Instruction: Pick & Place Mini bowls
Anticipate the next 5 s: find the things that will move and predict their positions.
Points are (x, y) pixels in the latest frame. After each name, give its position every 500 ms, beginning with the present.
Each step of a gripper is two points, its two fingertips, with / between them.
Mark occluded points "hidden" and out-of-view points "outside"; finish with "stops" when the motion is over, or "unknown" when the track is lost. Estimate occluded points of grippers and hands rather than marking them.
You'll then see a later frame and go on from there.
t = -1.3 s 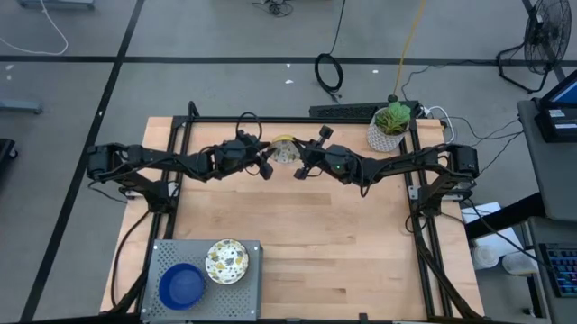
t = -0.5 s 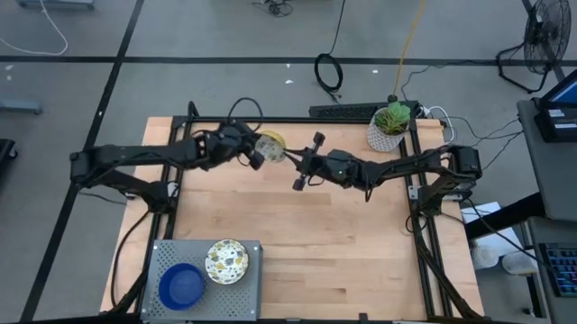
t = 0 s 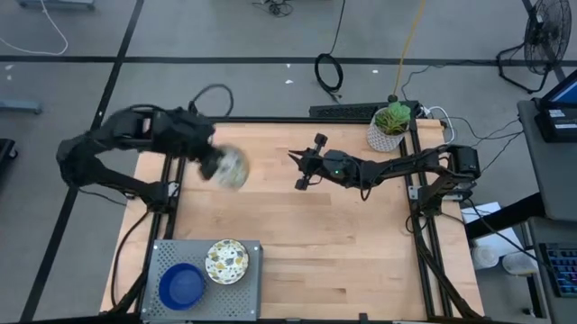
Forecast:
terrazzo patterned mini bowl with yellow exterior: (228, 167) (227, 199) (227, 231) (226, 258) stops
robot's left gripper: (228, 149)/(228, 149) (217, 219)/(218, 219) (220, 246)/(220, 247) (216, 241)/(217, 243) (214, 241)/(218, 247) (228, 228)/(230, 236) (250, 194)/(250, 202) (239, 158)/(239, 167) (190, 142)/(191, 150) (191, 149)/(191, 157) (187, 155)/(187, 163)

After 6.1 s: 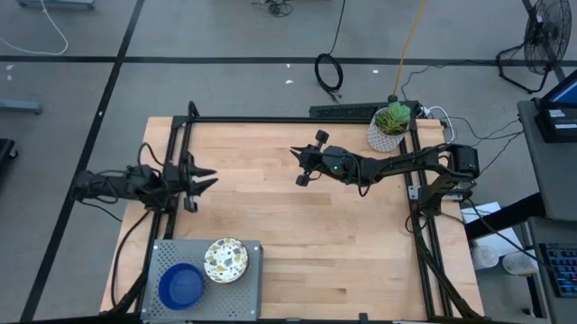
robot's right gripper: (291, 149)/(291, 147) (291, 149)/(291, 147) (291, 149)/(291, 147) (291, 149)/(291, 147) (290, 149)/(291, 148) (307, 144)/(307, 143) (366, 147)/(367, 146) (382, 152)/(383, 150) (366, 164)/(367, 163) (358, 186)/(358, 185) (359, 206)/(359, 205)

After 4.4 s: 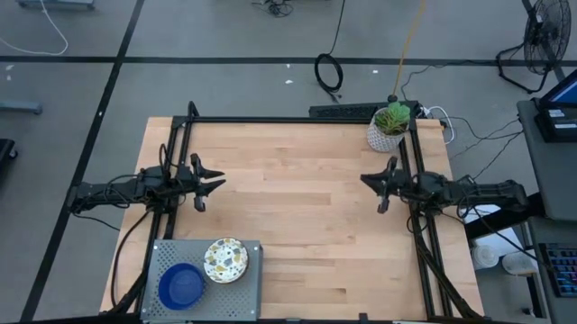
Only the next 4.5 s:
robot's right gripper: (359, 180)/(359, 178) (359, 206)/(359, 204) stops

